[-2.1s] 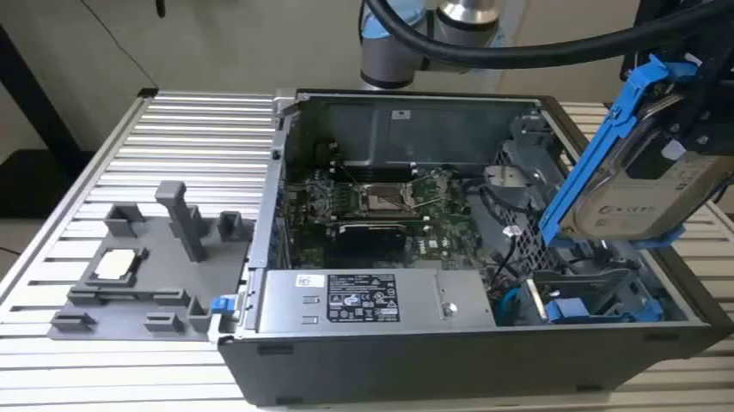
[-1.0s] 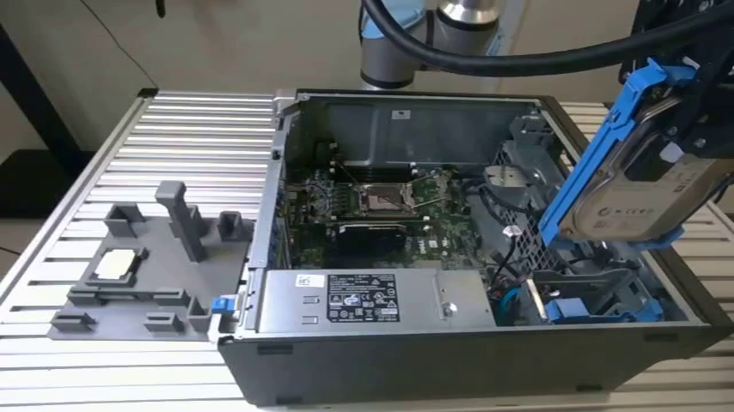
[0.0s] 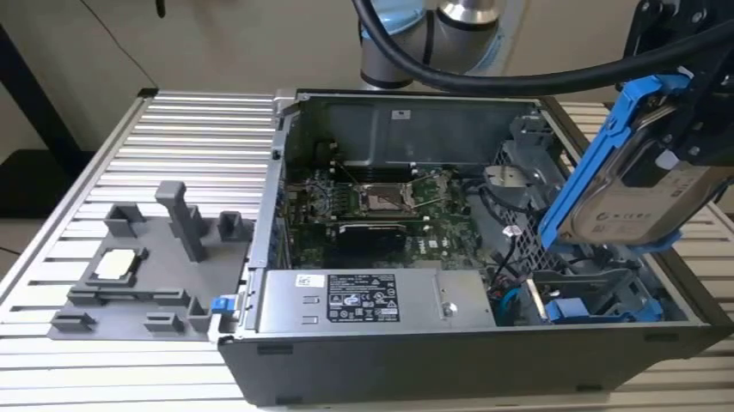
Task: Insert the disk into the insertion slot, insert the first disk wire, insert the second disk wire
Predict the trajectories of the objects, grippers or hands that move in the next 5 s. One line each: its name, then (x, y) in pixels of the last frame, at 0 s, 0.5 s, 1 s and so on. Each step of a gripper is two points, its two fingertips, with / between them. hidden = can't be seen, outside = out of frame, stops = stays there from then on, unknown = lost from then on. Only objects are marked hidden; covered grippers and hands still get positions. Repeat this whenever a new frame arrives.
hard disk in blue caddy: (649, 173) (648, 176) (646, 179) (645, 182) (644, 185) (642, 187) (641, 189) (640, 192) (638, 194) stops
gripper: (618, 162)/(635, 183) (617, 166)/(633, 187) (615, 169)/(632, 190) (614, 171)/(630, 192) (613, 173)/(629, 194) (612, 175)/(628, 196) (611, 176)/(627, 197) (611, 177)/(627, 198) (614, 178)/(630, 199) (612, 183)/(628, 203) (610, 187)/(625, 208)

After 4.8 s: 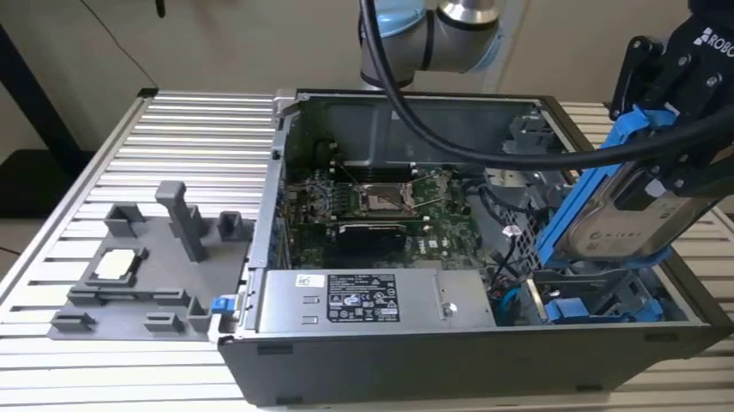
hard disk in blue caddy: (637, 198) (635, 201) (633, 204) (631, 208) (629, 211) (629, 214) (627, 216) (627, 220) (627, 223) (627, 227) (627, 230)
gripper: (611, 185)/(626, 206) (609, 189)/(624, 209) (607, 192)/(622, 212) (605, 194)/(619, 215) (603, 198)/(617, 218) (604, 201)/(617, 221) (603, 204)/(616, 224) (603, 208)/(616, 228) (604, 212)/(618, 233) (604, 215)/(618, 236) (604, 219)/(617, 240)

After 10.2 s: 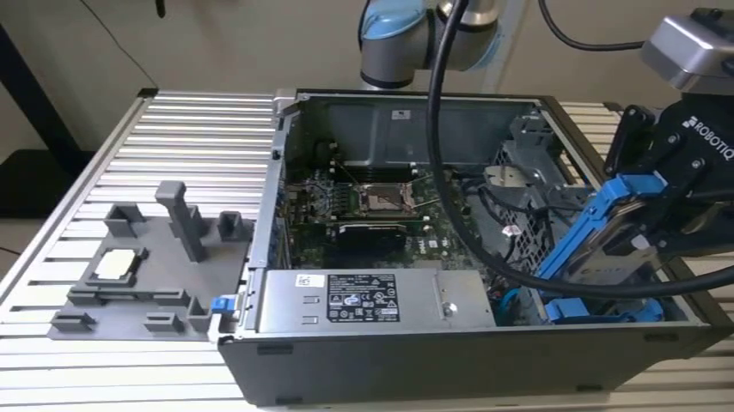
hard disk in blue caddy: (626, 240) (628, 238) (630, 238) (628, 241) (625, 246) (620, 252) (617, 253) (611, 260) (600, 274) (590, 288) (581, 300)
gripper: (600, 229)/(613, 250) (600, 224)/(613, 246) (603, 226)/(616, 247) (603, 230)/(617, 251) (599, 235)/(612, 256) (595, 241)/(607, 262) (590, 241)/(601, 262) (586, 241)/(598, 262) stops

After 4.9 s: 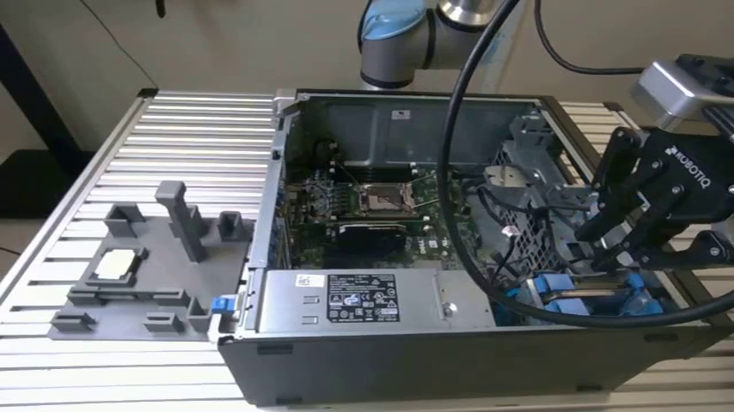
gripper: (585, 237)/(601, 265) (594, 226)/(611, 254) (604, 212)/(623, 240) (611, 211)/(629, 239) (621, 210)/(640, 238) (621, 211)/(641, 239) (620, 210)/(639, 237) (618, 209)/(637, 236) (615, 208)/(634, 234) (612, 206)/(632, 232) (609, 206)/(629, 232)

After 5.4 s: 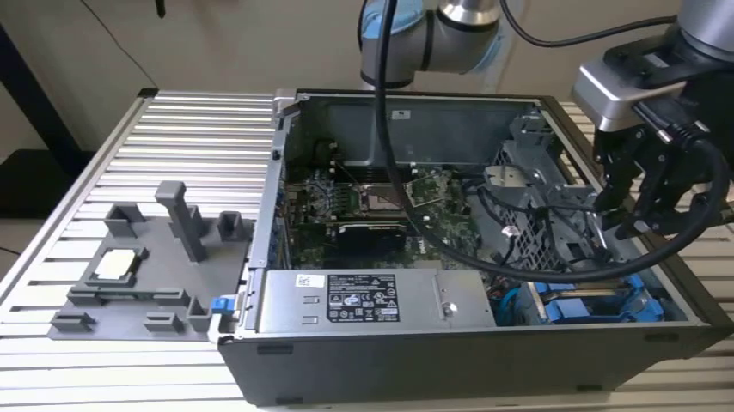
gripper: (604, 207)/(624, 232) (605, 206)/(625, 231) (602, 204)/(622, 229) (602, 205)/(622, 229) (602, 205)/(622, 230) (602, 205)/(622, 229) (603, 207)/(619, 227) (607, 213)/(614, 220) (607, 213)/(613, 220) (608, 214)/(614, 221) (612, 218)/(618, 226)

